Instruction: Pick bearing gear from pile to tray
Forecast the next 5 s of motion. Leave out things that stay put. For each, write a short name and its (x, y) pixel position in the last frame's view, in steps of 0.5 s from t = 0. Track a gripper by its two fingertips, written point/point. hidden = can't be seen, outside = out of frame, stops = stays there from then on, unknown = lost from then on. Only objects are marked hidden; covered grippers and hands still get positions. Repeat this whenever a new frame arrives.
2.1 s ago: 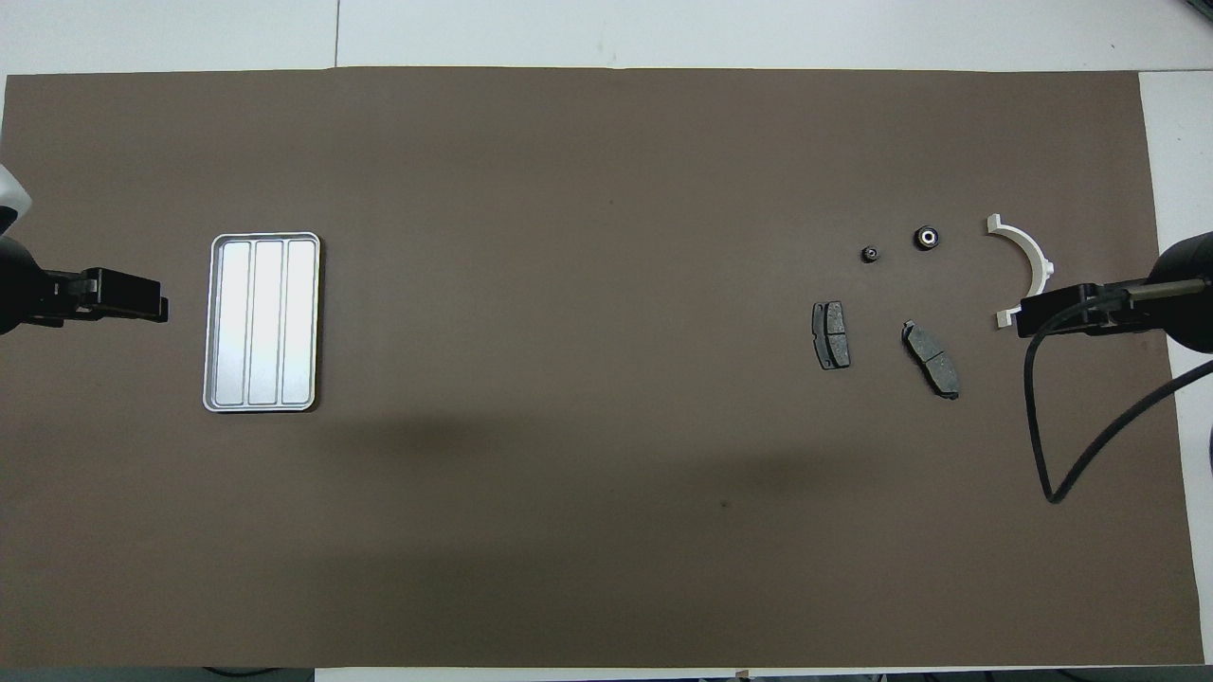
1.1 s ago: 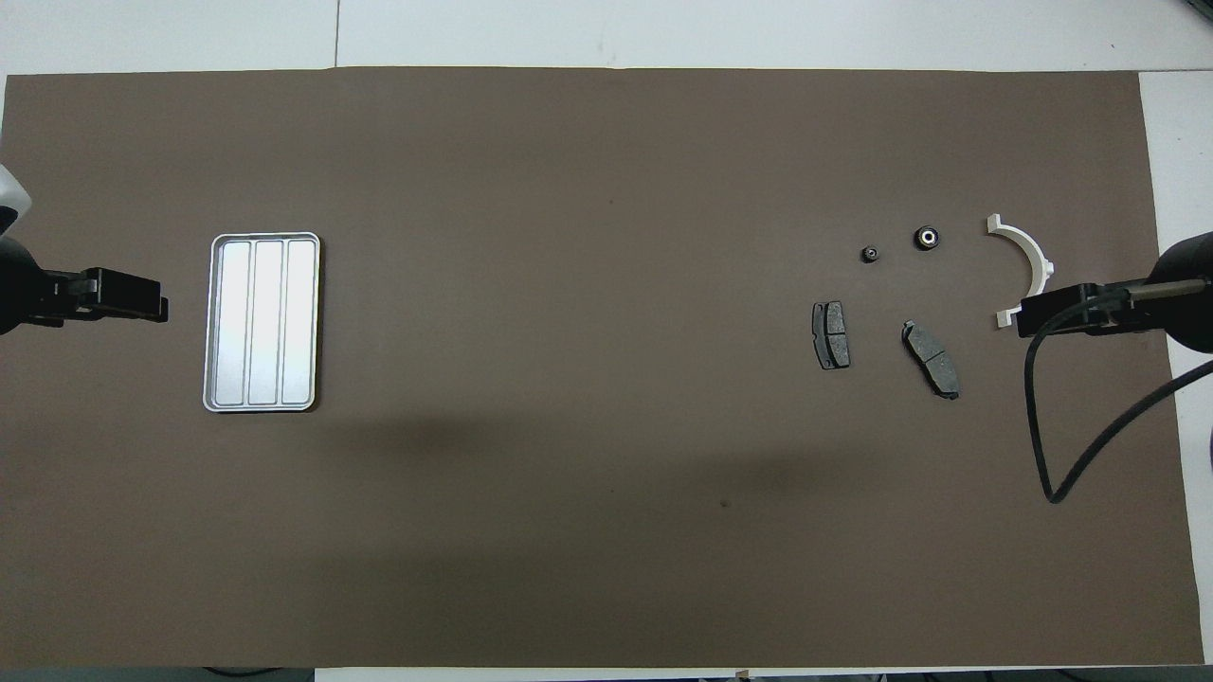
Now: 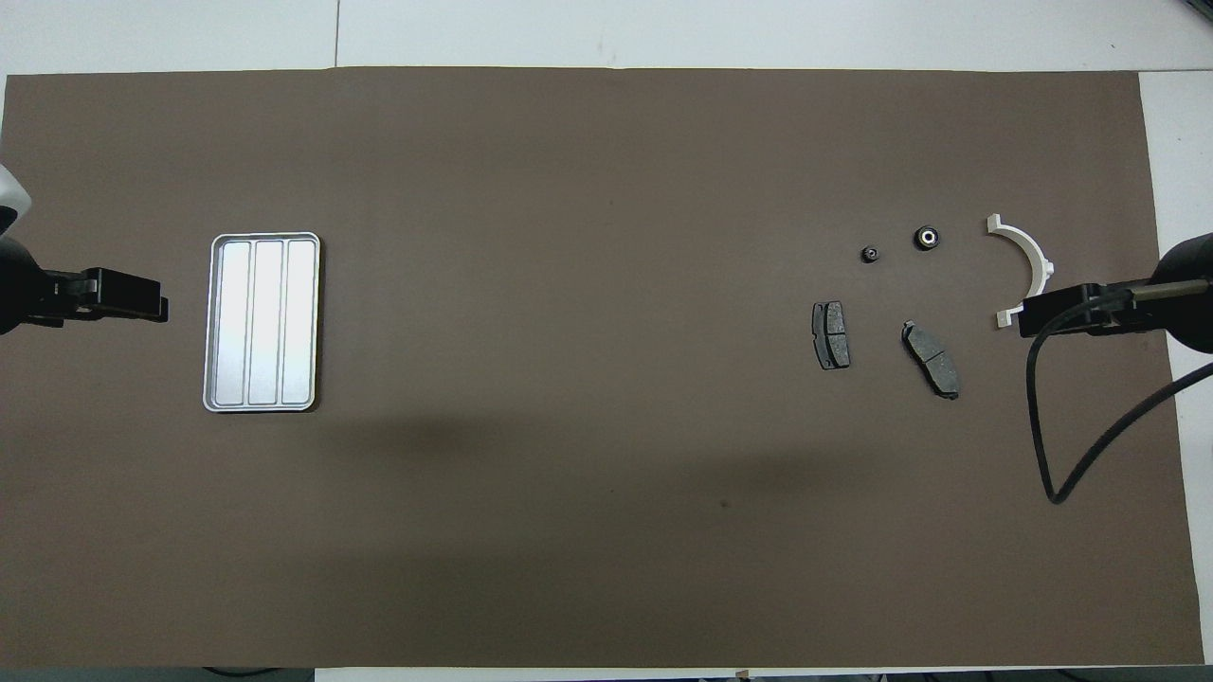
robot's right gripper: (1135, 320)/(1028, 324) (1124, 303)/(1019, 307) (1065, 294)/(973, 293) (1015, 263)/(935, 261) (965, 259)/(893, 249) (938, 267)/(871, 248) (916, 267)/(855, 244) (913, 266)/(850, 246) (909, 261)/(847, 240) (902, 257)/(848, 232) (891, 256)/(851, 237)

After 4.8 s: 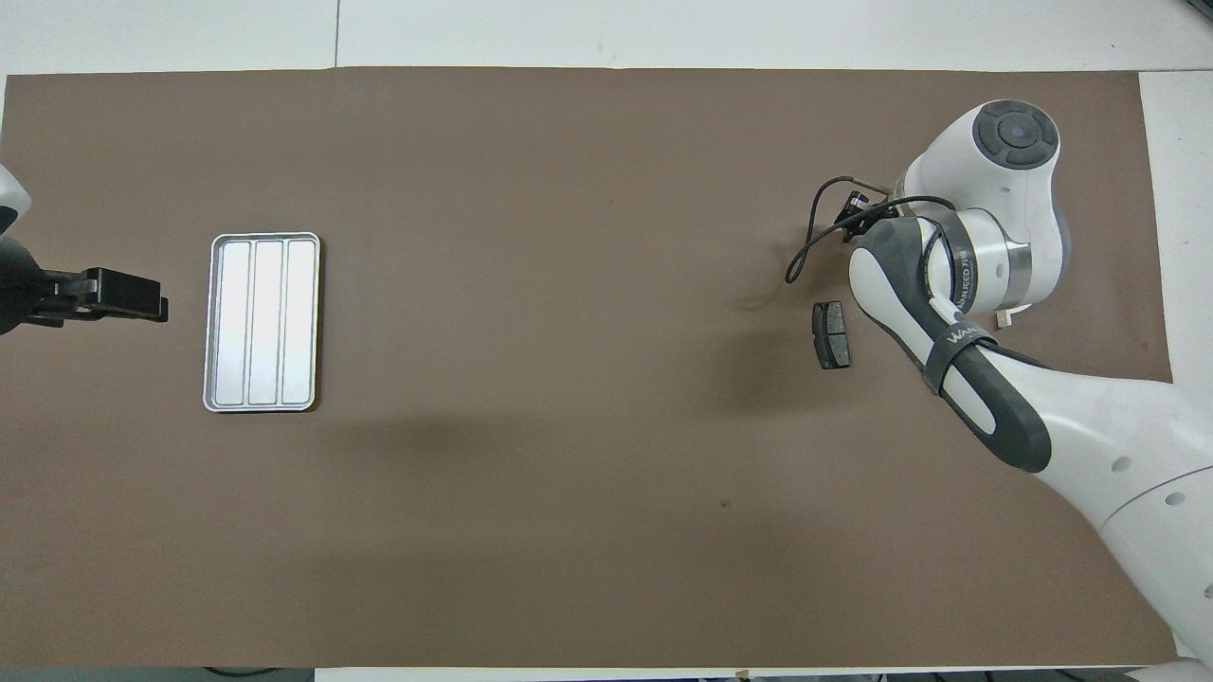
robot's right gripper: (897, 259)/(849, 236) (879, 252)/(855, 239) (869, 253)/(855, 246) (875, 262)/(860, 255) (904, 265)/(884, 258) (818, 294)/(797, 284) (666, 353)/(650, 337) (593, 401)/(580, 387) (587, 418)/(573, 407) stops

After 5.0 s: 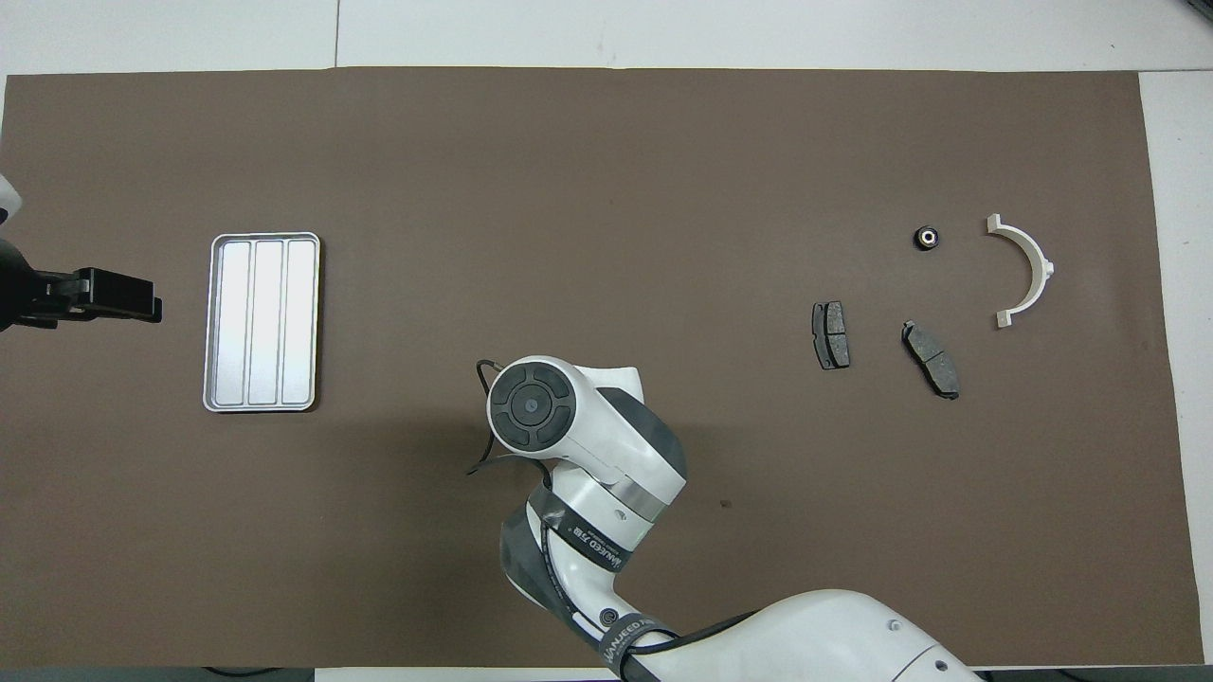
robot's left gripper: (147, 308)/(48, 315) (146, 307)/(46, 315) (148, 293)/(48, 306) (202, 292)/(105, 304) (444, 297)/(361, 311) (546, 327)/(473, 342) (590, 363)/(522, 378) (595, 387)/(529, 402) (599, 389)/(534, 403) (596, 416)/(531, 429) (602, 414)/(536, 426)
robot's right gripper: (582, 415)/(569, 405) (584, 417)/(566, 403) (608, 420)/(556, 378) (711, 347)/(643, 310) (893, 267)/(807, 258) (1023, 244)/(938, 243) (1007, 252)/(934, 239) (977, 257)/(911, 239) (963, 254)/(900, 235) (960, 250)/(898, 230) (948, 246)/(897, 230)

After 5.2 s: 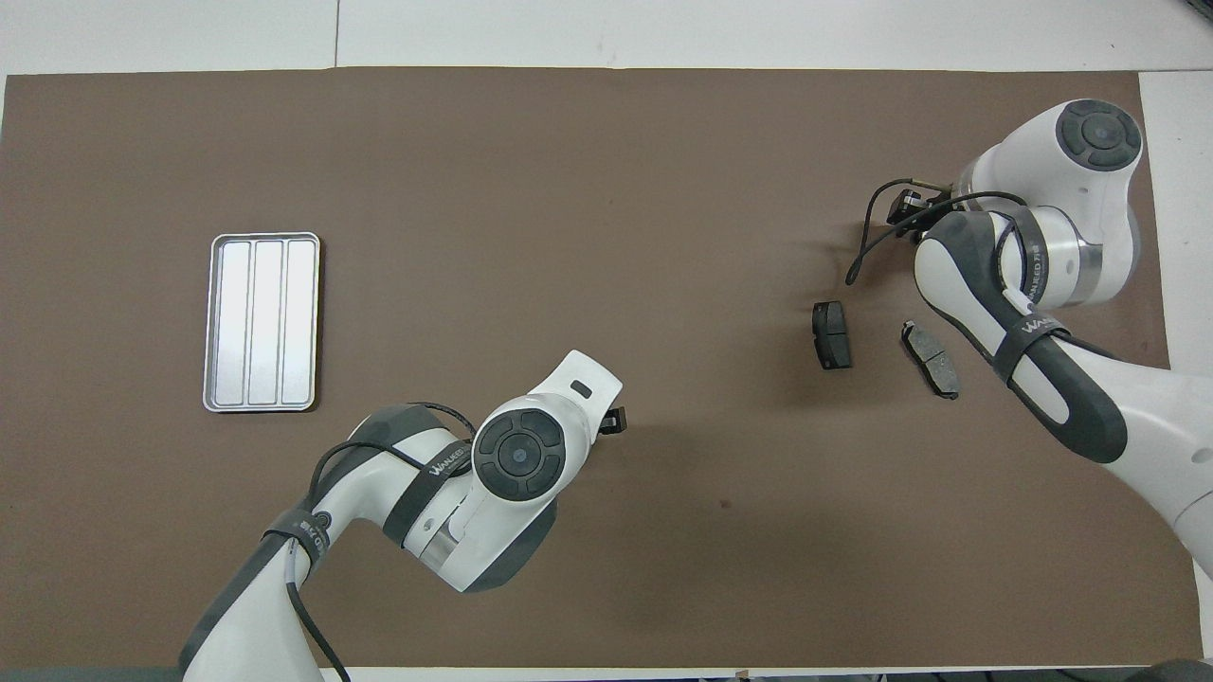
robot's left gripper: (599, 415)/(533, 426) (593, 417)/(528, 426) (590, 408)/(529, 414) (593, 403)/(533, 409) (590, 407)/(536, 413) (586, 408)/(543, 413) (574, 408)/(558, 410) (504, 343)/(487, 345) (273, 291)/(254, 292) (252, 324)/(235, 324) (264, 346)/(247, 346)
robot's right gripper: (943, 243)/(900, 229) (936, 238)/(912, 231) (941, 246)/(917, 238) (961, 245)/(936, 238) (998, 248)/(969, 241) (997, 253)/(966, 247) (1004, 261)/(971, 255) (1001, 264)/(966, 258) (957, 270)/(924, 262) (837, 290)/(806, 277) (728, 330)/(700, 315)

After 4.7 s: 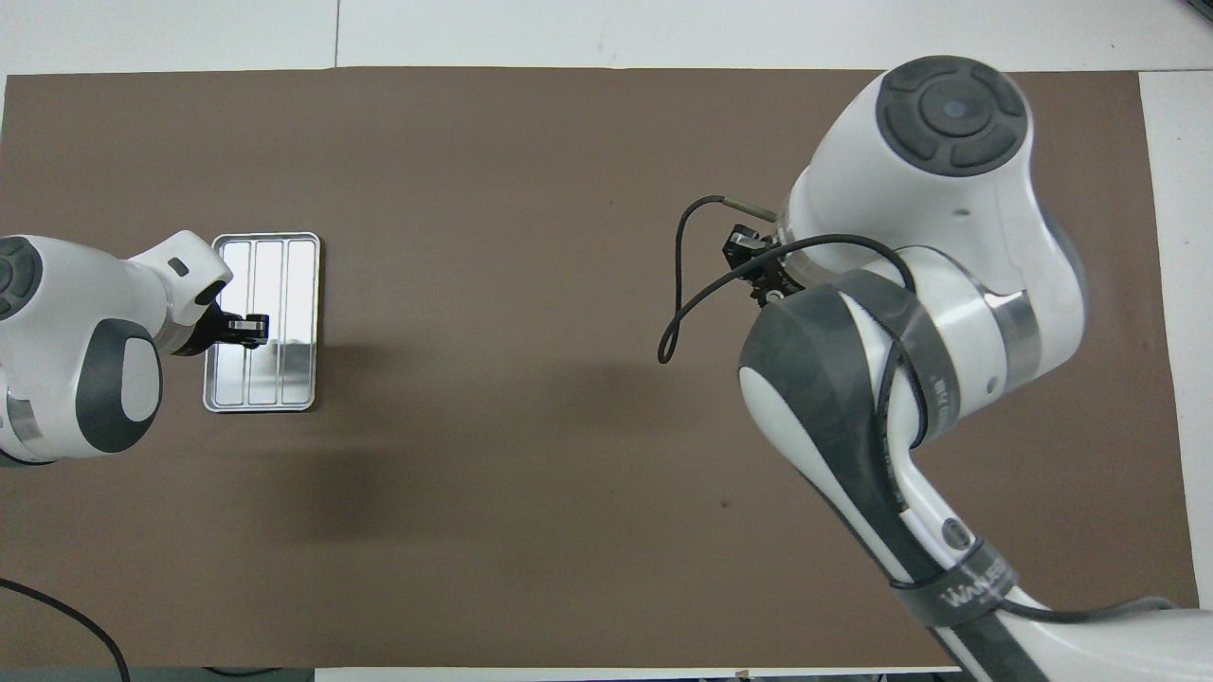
small black bearing gear: (250, 343) (262, 360) (269, 368) (271, 368) (271, 368) (271, 368) (271, 368) (271, 368) hidden (271, 368) (271, 368)
robot's left gripper: (256, 333)/(240, 333) (267, 351)/(250, 351) (273, 360)/(257, 359) (274, 361)/(257, 360) (287, 359)/(240, 358) (290, 345)/(242, 344) (306, 337)/(257, 338) (344, 329)/(290, 333) (499, 341)/(444, 348) (585, 352)/(529, 360) (592, 374)/(538, 382)
robot's right gripper: (791, 304)/(762, 289) (693, 348)/(667, 331) (644, 371)/(620, 354) (608, 391)/(587, 375) (585, 403)/(565, 388) (583, 402)/(564, 387) (593, 405)/(560, 376) (672, 314)/(624, 264) (786, 266)/(720, 231) (887, 236)/(811, 224) (962, 219)/(884, 222)

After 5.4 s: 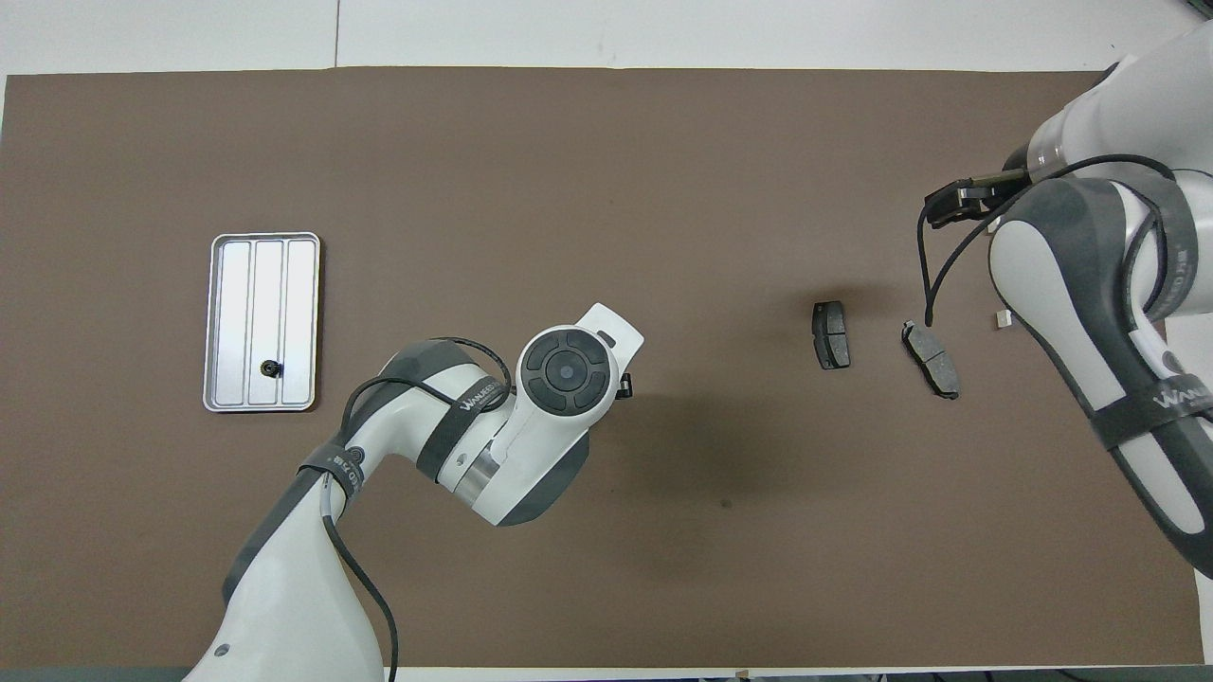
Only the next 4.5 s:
robot's left gripper: (597, 391)/(544, 397) (598, 391)/(544, 398) (598, 390)/(544, 397) (597, 393)/(544, 400) (584, 393)/(556, 396) (575, 376)/(550, 379) (423, 294)/(397, 297) (276, 280)/(250, 281) (261, 291)/(236, 290) (264, 293)/(239, 293)
robot's right gripper: (1021, 211)/(940, 219) (1047, 205)/(962, 213) (1042, 206)/(957, 216) (1017, 213)/(930, 227) (1079, 240)/(983, 244) (1098, 251)/(999, 254) (1107, 270)/(1009, 272) (1110, 273)/(1014, 273) (1121, 277)/(1020, 281) (1126, 270)/(1023, 276)

